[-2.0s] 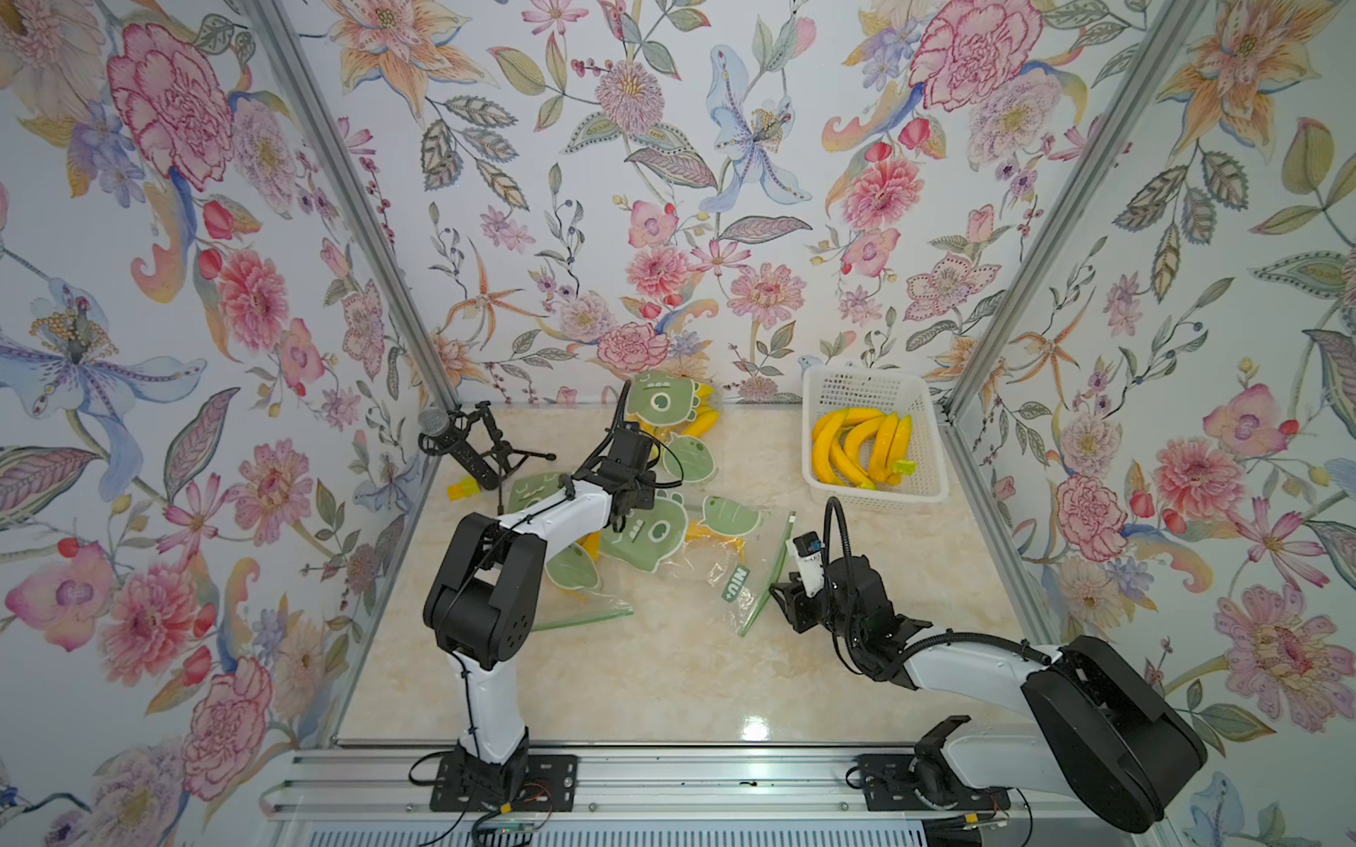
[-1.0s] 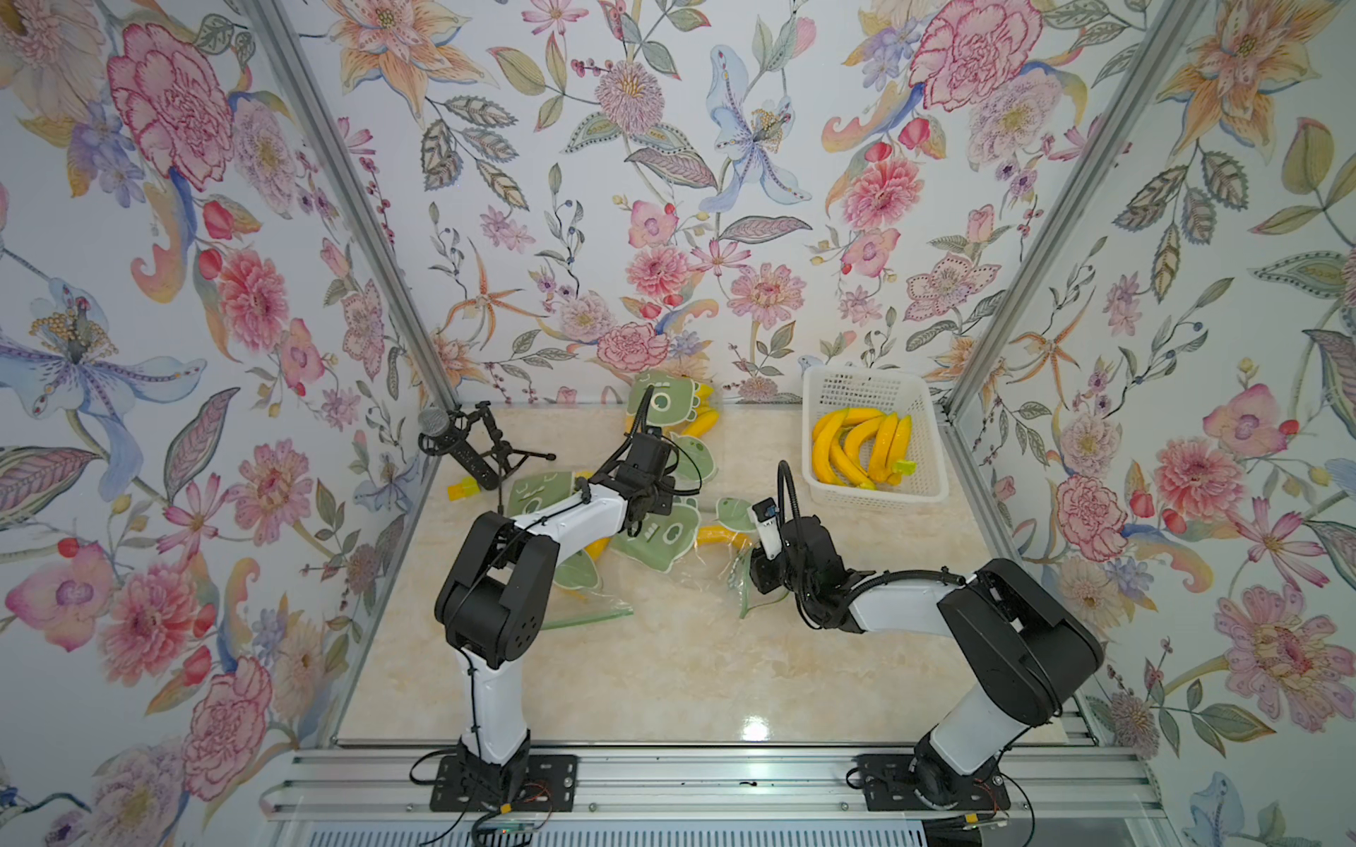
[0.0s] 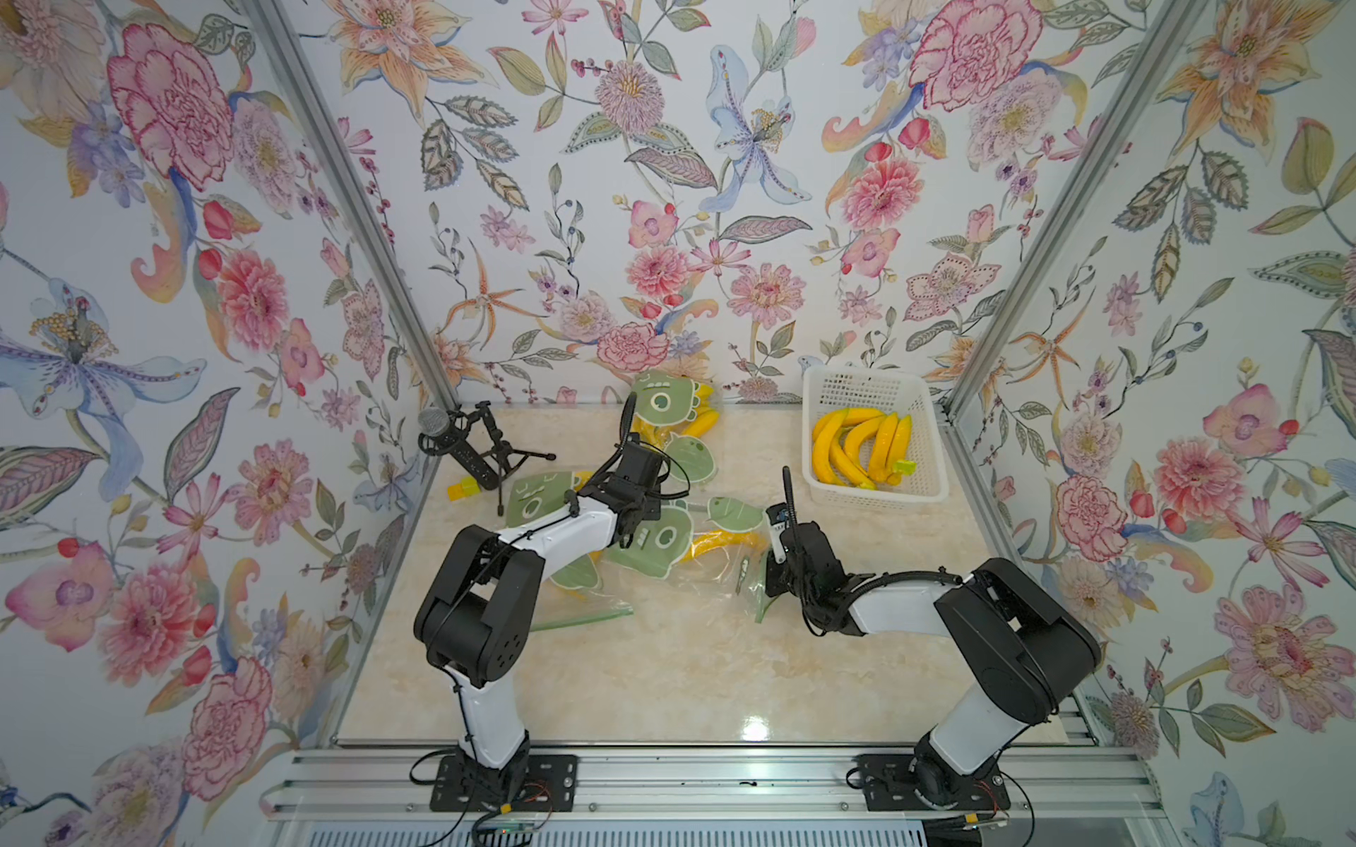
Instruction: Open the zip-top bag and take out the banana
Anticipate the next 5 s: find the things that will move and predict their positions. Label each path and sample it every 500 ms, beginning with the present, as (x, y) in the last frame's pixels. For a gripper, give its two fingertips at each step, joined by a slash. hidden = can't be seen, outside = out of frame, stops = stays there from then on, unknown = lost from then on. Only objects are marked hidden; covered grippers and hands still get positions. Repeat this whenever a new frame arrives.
clear zip-top bag with green print: (693, 546) (686, 542) (685, 542) (683, 542) (689, 546) (706, 557) (732, 570) (789, 588) (846, 594) (908, 597) (947, 599)
yellow banana: (729, 542) (746, 544) (799, 487) (852, 430) (882, 399) (877, 408) stops
robot's left gripper: (636, 493)/(636, 493) (616, 485)/(616, 485) (582, 488)/(583, 488) (591, 491)/(591, 490) (617, 489)/(618, 489) (632, 491)/(633, 491) (656, 489)/(657, 489) (713, 522)/(714, 521) (747, 535)/(751, 534) (829, 555)/(831, 555) (844, 552)/(861, 552)
robot's right gripper: (765, 555)/(769, 553) (791, 561)/(795, 561) (838, 555)/(842, 556) (904, 482)/(908, 483) (919, 428)/(922, 429) (901, 436)/(918, 443) (874, 450)/(904, 461) (773, 574)/(800, 582) (848, 589)/(873, 609) (925, 585)/(947, 613) (961, 575)/(984, 607)

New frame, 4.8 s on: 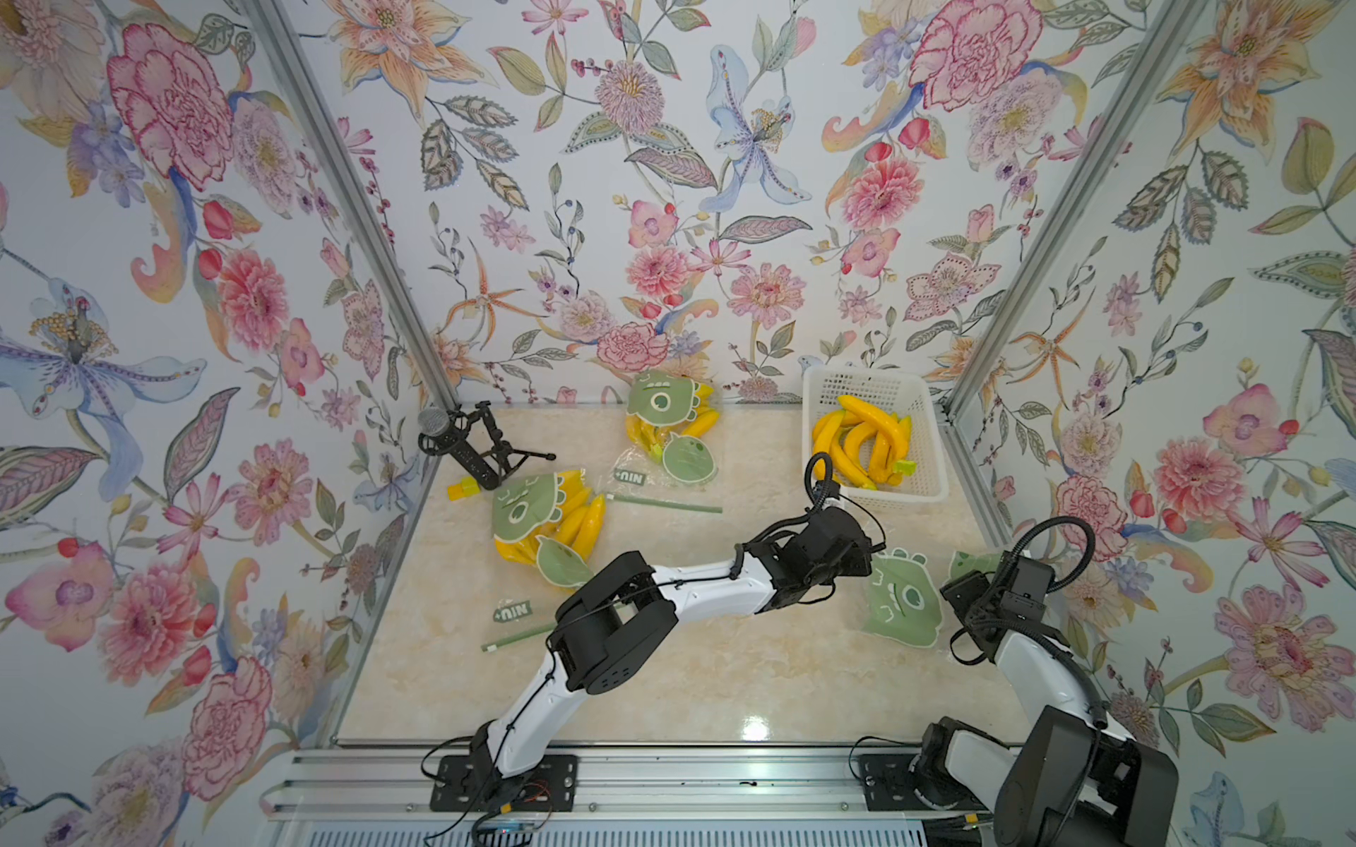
clear zip-top bag with green print: (551, 555) (551, 555) (551, 555) (551, 555) (631, 540) (653, 540) (657, 540) (680, 540) (689, 544) (689, 544) (692, 534)
yellow banana: (587, 527) (587, 527) (587, 527) (587, 527) (663, 508) (693, 510) (701, 515) (714, 521) (727, 523) stops
group of yellow bananas: (545, 521) (545, 521) (545, 521) (545, 521) (629, 502) (657, 504) (663, 506) (678, 510) (684, 517) stops
robot's left gripper: (863, 543)/(871, 543) (770, 532)/(801, 533) (519, 512)/(575, 490) (499, 533)/(547, 511) (590, 526)/(626, 522) (618, 529)/(655, 529) (627, 529)/(665, 530) (604, 536)/(652, 539) (625, 599)/(661, 602) (658, 606)/(667, 606) (665, 579)/(665, 579)
robot's right gripper: (954, 586)/(977, 618) (944, 549)/(973, 578) (823, 558)/(861, 566) (757, 585)/(796, 583) (740, 591)/(777, 578) (708, 582)/(738, 568) (712, 579)/(721, 577) (746, 562)/(747, 562) (758, 574)/(759, 574) (758, 574)/(759, 575) (743, 566)/(764, 553)

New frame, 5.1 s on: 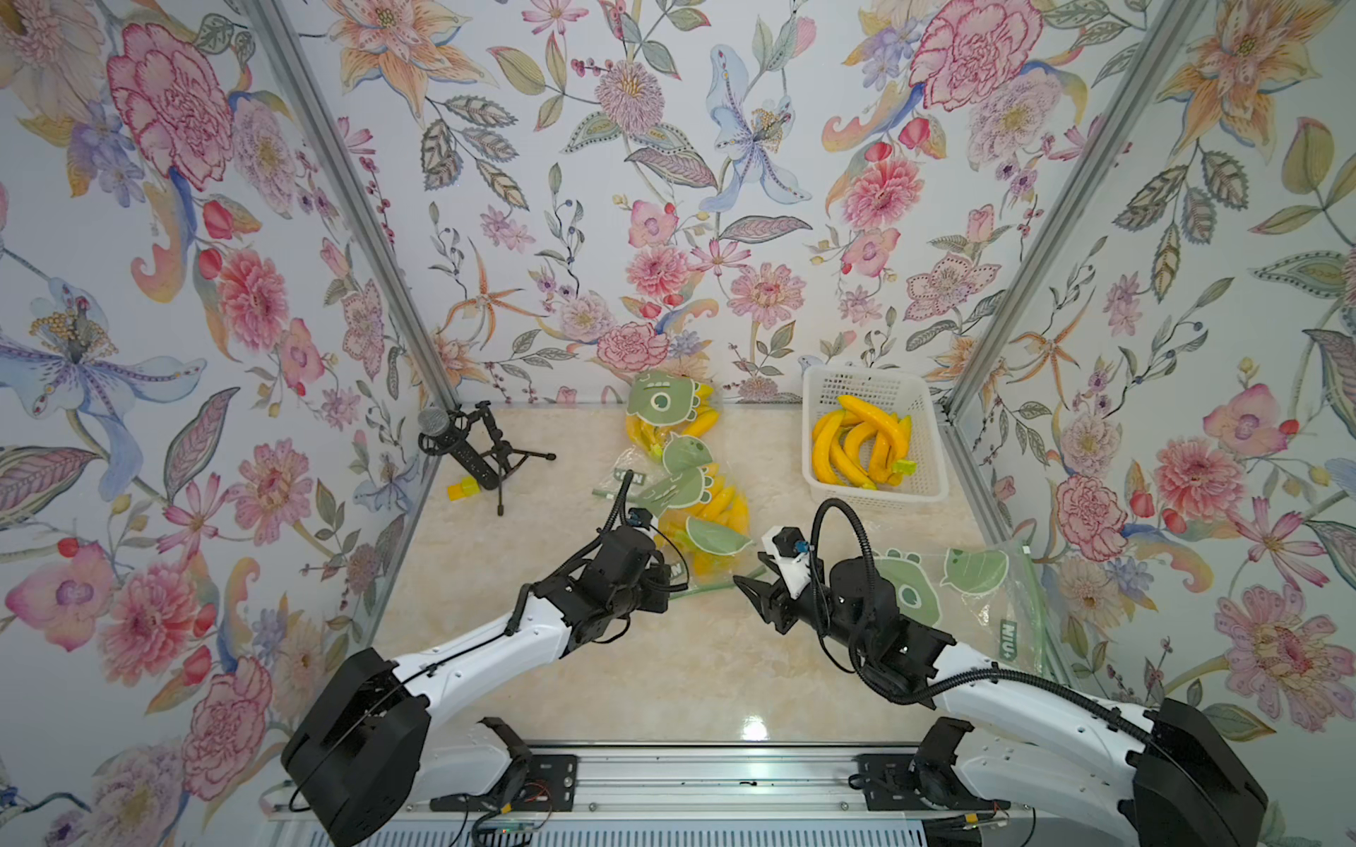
robot's left gripper: (663, 576)/(663, 576) (656, 562)/(657, 562) (662, 560)/(662, 560) (664, 561)/(665, 561) (666, 557)/(667, 558) (630, 531)/(667, 542) (671, 551)/(698, 580) (685, 549)/(706, 572) (700, 549)/(706, 556) (704, 553)/(704, 553) (717, 567)/(717, 568)
robot's right gripper: (737, 576)/(759, 556) (738, 588)/(762, 556) (709, 600)/(723, 566) (708, 579)/(714, 564) (711, 570)/(711, 568) (737, 549)/(738, 547) (757, 521)/(758, 520) (756, 522)/(757, 521) (756, 522)/(757, 521) (753, 540)/(761, 532) (725, 577)/(732, 556)

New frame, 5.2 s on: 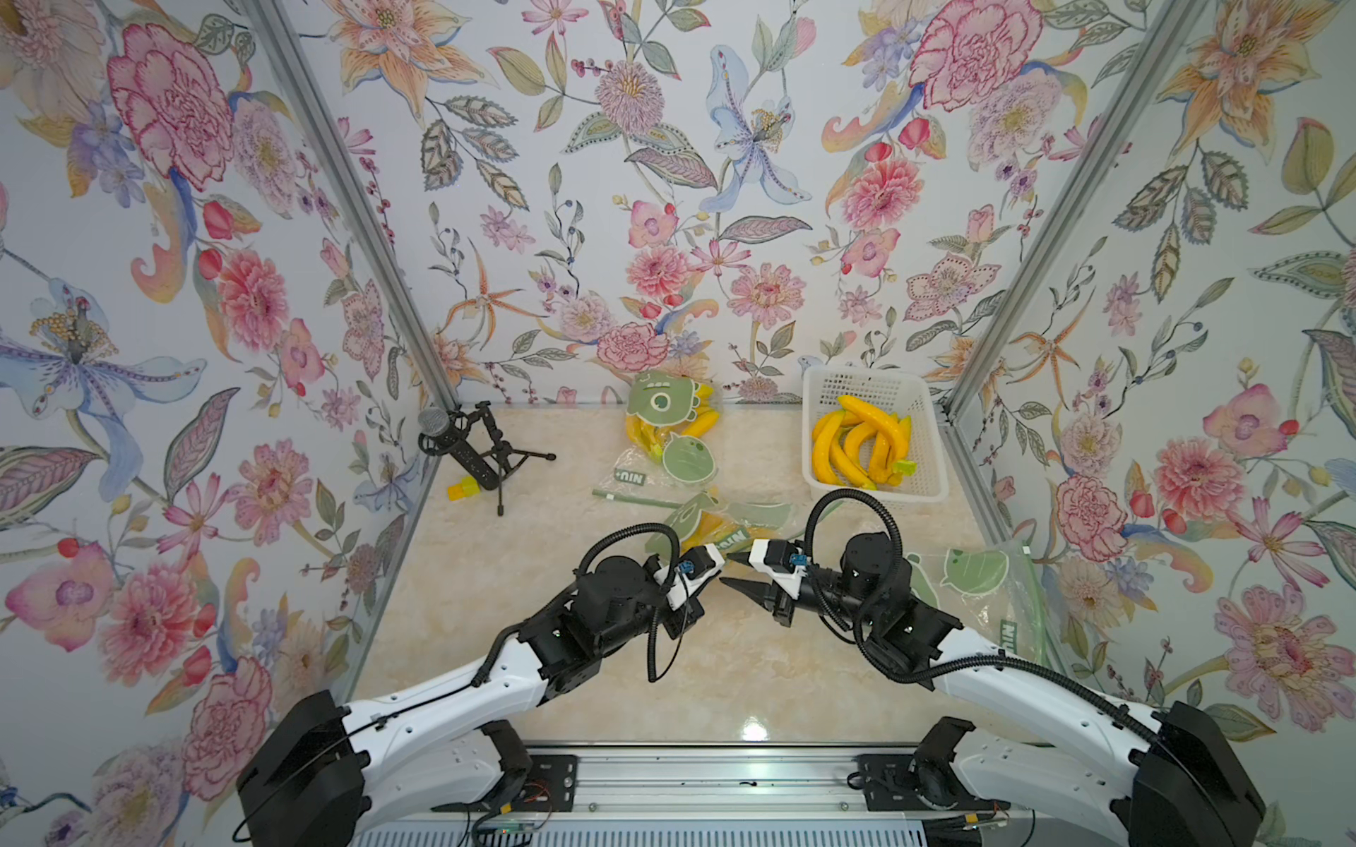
clear zip-top bag with green print: (720, 531) (720, 531) (719, 533) (712, 535) (691, 533) (679, 530) (676, 527) (678, 527) (682, 544) stops
yellow banana: (729, 542) (729, 542) (726, 544) (720, 547) (705, 554) (693, 556) (686, 554) (686, 557) (689, 561) hidden hidden
group of yellow bananas: (697, 531) (697, 531) (696, 531) (692, 533) (681, 539) (671, 542) (665, 541) (665, 544) (667, 544) hidden hidden
robot's left gripper: (718, 571)/(718, 572) (718, 576)/(719, 577) (713, 572)/(714, 572) (706, 566)/(706, 567) (659, 537)/(660, 537) (588, 514)/(589, 514) (572, 517)/(573, 517) (603, 516)/(632, 528) (659, 497)/(691, 519) (697, 539)/(720, 561) (694, 548)/(711, 563)
robot's right gripper: (721, 577)/(727, 557) (717, 582)/(722, 558) (713, 578)/(715, 570) (713, 570)/(714, 567) (720, 554)/(722, 551) (726, 547)/(728, 544) (732, 539)/(734, 536) (757, 511)/(759, 509) stops

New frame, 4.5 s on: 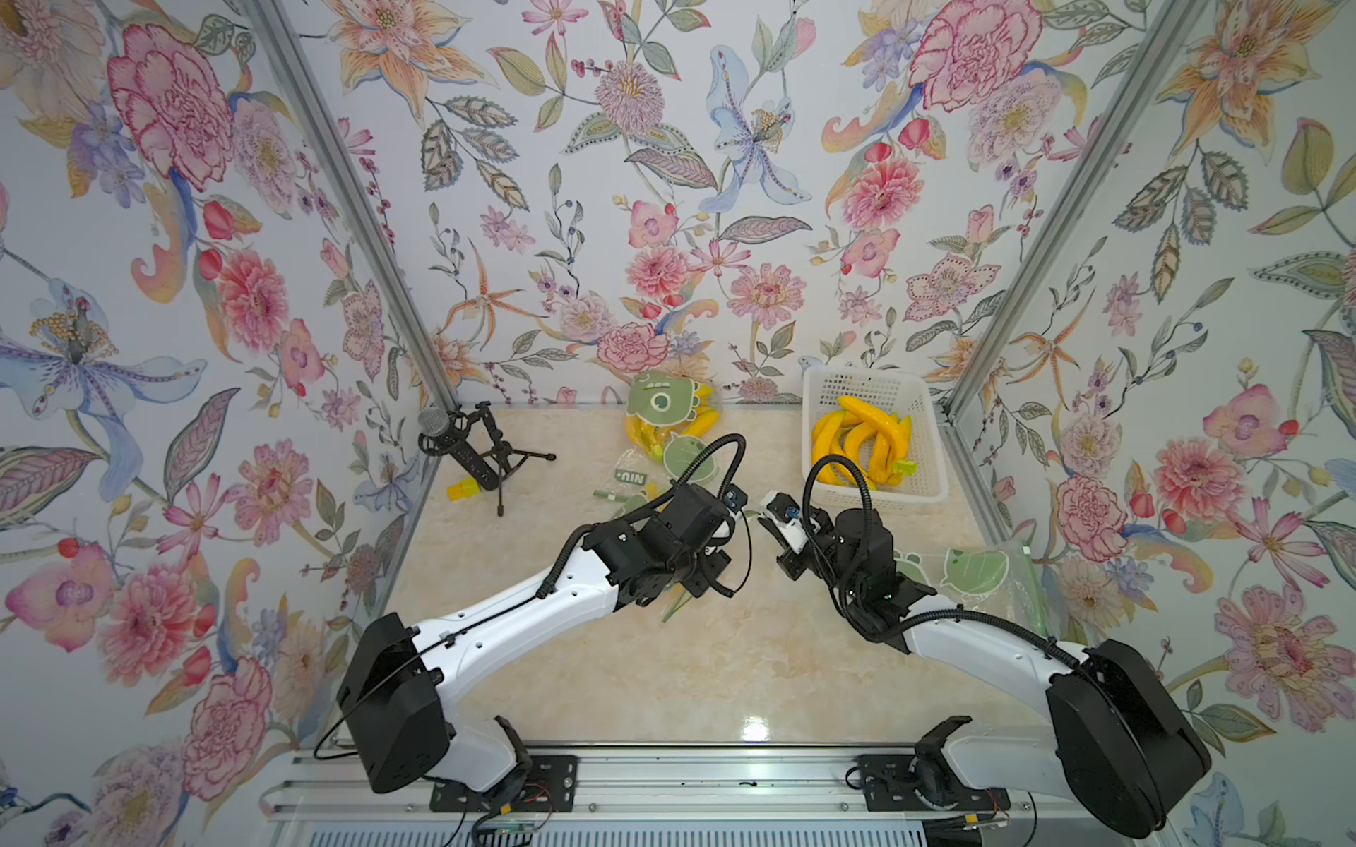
robot's left gripper: (697, 539)/(720, 561) (694, 548)/(711, 563) (688, 556)/(703, 569) (705, 562)/(706, 563) (749, 561)/(750, 562) (751, 563)/(751, 563) (734, 547)/(735, 547) (734, 552)/(734, 553) (736, 558)/(736, 558) (738, 567)/(738, 567) (736, 572)/(736, 572)
robot's right gripper: (762, 517)/(764, 515) (762, 519)/(764, 517) (762, 519)/(764, 517) (767, 527)/(779, 516) (756, 538)/(776, 526) (756, 553)/(772, 550) (775, 568)/(778, 568) (769, 559)/(781, 557) (741, 561)/(757, 561) (717, 558)/(742, 561) (728, 570)/(747, 572)

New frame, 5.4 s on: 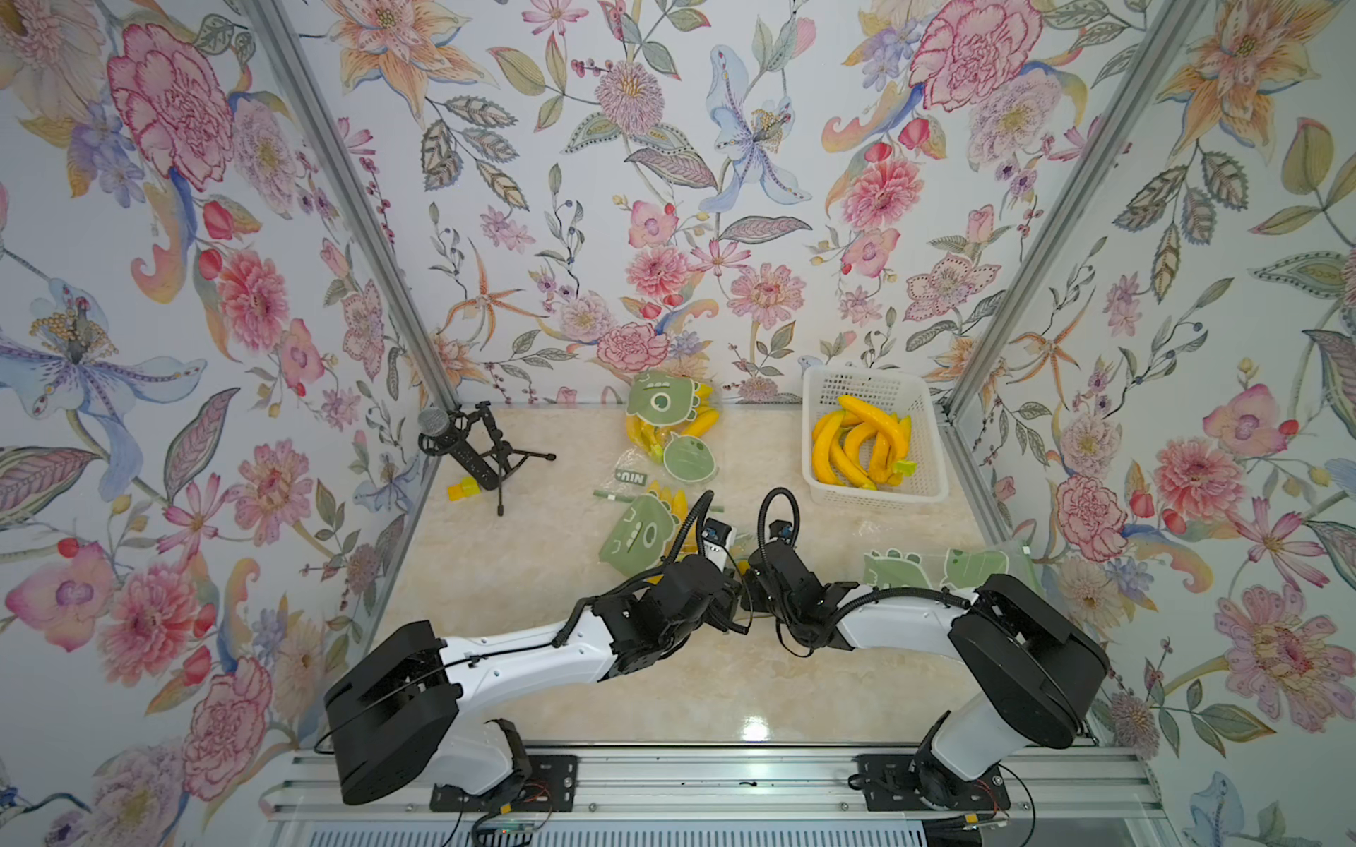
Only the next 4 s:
yellow banana: (699, 565) (716, 555) (728, 540) (756, 530) (807, 497) (884, 426) (902, 393) (883, 403) (879, 409)
robot's left gripper: (733, 574)/(733, 574) (725, 568)/(726, 568) (715, 532)/(716, 533) (697, 527)/(698, 527) (674, 528)/(675, 528) stops
robot's right gripper: (745, 578)/(757, 580) (756, 566)/(761, 566) (779, 575)/(784, 575) (801, 563)/(805, 563) (850, 547)/(854, 547) (931, 467)/(936, 468) (938, 431)/(941, 432) (911, 430)/(926, 436) (901, 427)/(925, 435)

